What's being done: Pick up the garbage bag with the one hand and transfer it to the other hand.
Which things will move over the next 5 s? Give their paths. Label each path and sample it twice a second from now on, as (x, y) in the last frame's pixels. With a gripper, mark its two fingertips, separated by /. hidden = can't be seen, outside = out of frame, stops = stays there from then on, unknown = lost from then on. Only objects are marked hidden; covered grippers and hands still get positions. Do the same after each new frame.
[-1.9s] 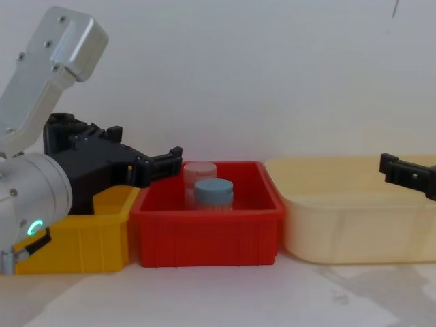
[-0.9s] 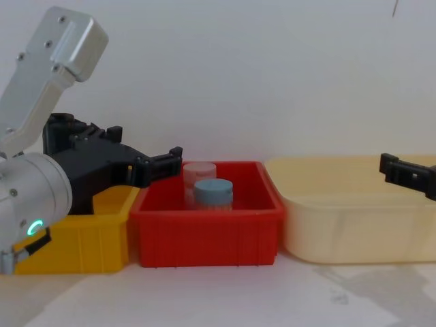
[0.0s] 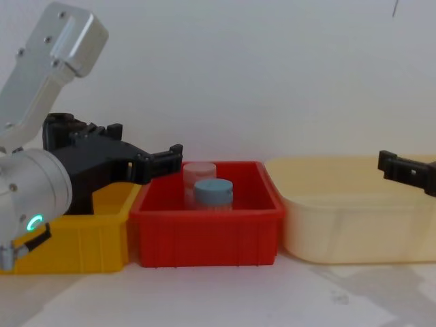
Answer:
left gripper: (118, 131)/(178, 158) (108, 94)/(173, 116) (60, 100)/(128, 119) (12, 127)/(77, 146) (4, 144)/(63, 164) (14, 147)/(72, 166) (25, 150)/(81, 168) (43, 142)/(93, 156) (61, 134)/(102, 145) (66, 133)/(107, 143) (67, 133)/(108, 142)
right gripper: (381, 163)/(435, 149) (353, 104)/(416, 97) (291, 91)/(352, 82) (242, 108)/(299, 95) (216, 119)/(268, 106) (204, 132)/(248, 120) (193, 144)/(228, 134) (191, 144)/(226, 135) (190, 144)/(224, 134) (185, 149)/(217, 139) (177, 157)/(206, 146)

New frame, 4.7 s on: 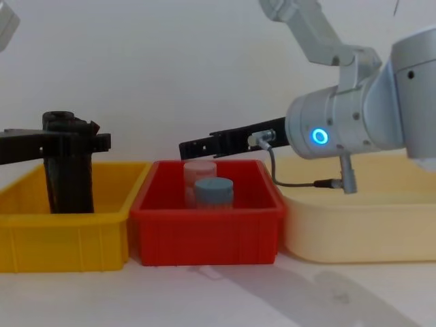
left gripper: (67, 133)/(108, 142) (67, 133)/(109, 142) (68, 133)/(109, 142) (68, 133)/(110, 142) (68, 133)/(110, 142) (68, 133)/(109, 142) (68, 133)/(109, 142) (84, 135)/(100, 141) stops
right gripper: (182, 151)/(213, 141) (174, 160)/(202, 149) (180, 171)/(205, 160) (184, 181)/(207, 170) (188, 189)/(209, 178) (191, 194)/(208, 184) (193, 194)/(205, 187) (193, 194)/(205, 187) (193, 194)/(205, 187) (193, 194)/(205, 187) (192, 190)/(205, 182)

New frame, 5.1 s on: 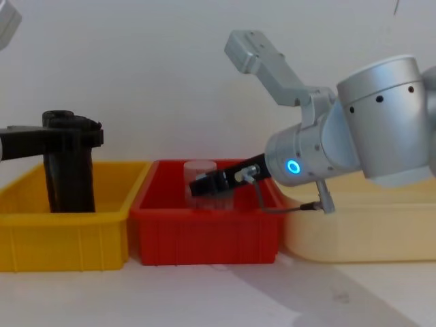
black garbage bag roll: (74, 185) (86, 148) (104, 102) (138, 63) (185, 67) (232, 72) (263, 74) (266, 73) stops
jar with blue lid: (214, 206) (210, 158) (230, 110) (282, 91) (323, 104) (363, 117) (383, 148) (372, 190) stops
left gripper: (86, 132)/(101, 138) (94, 95)/(108, 99) (112, 49)/(127, 50) (148, 13)/(163, 12) (195, 19)/(209, 17) (243, 25)/(255, 23) (274, 28)/(285, 26) (277, 27)/(288, 25) stops
right gripper: (192, 189)/(204, 181) (189, 138)/(206, 131) (209, 90)/(227, 82) (260, 72)/(277, 65) (298, 86)/(315, 78) (337, 99)/(354, 91) (356, 109)/(383, 100) (342, 112)/(383, 101) (323, 108)/(360, 98) (290, 101)/(324, 90) (248, 88)/(288, 79)

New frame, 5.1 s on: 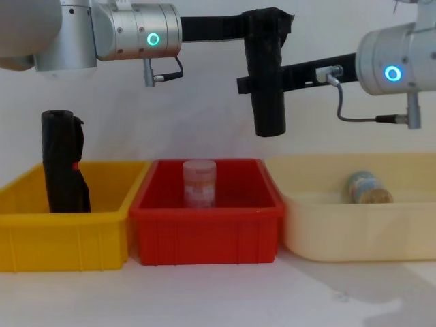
black garbage bag roll: (266, 72) (266, 72) (266, 72) (266, 72) (266, 72) (270, 71) (270, 70) (289, 72) (334, 75) (378, 100) (424, 158)
right gripper: (240, 86)/(281, 77) (239, 84)/(275, 76) (246, 93)/(266, 82) (241, 101)/(272, 87) (242, 99)/(275, 85) (248, 97)/(268, 87) (249, 97)/(269, 87) (267, 98)/(287, 87) (311, 100)/(331, 90) (348, 106)/(377, 96) (378, 119)/(429, 109)

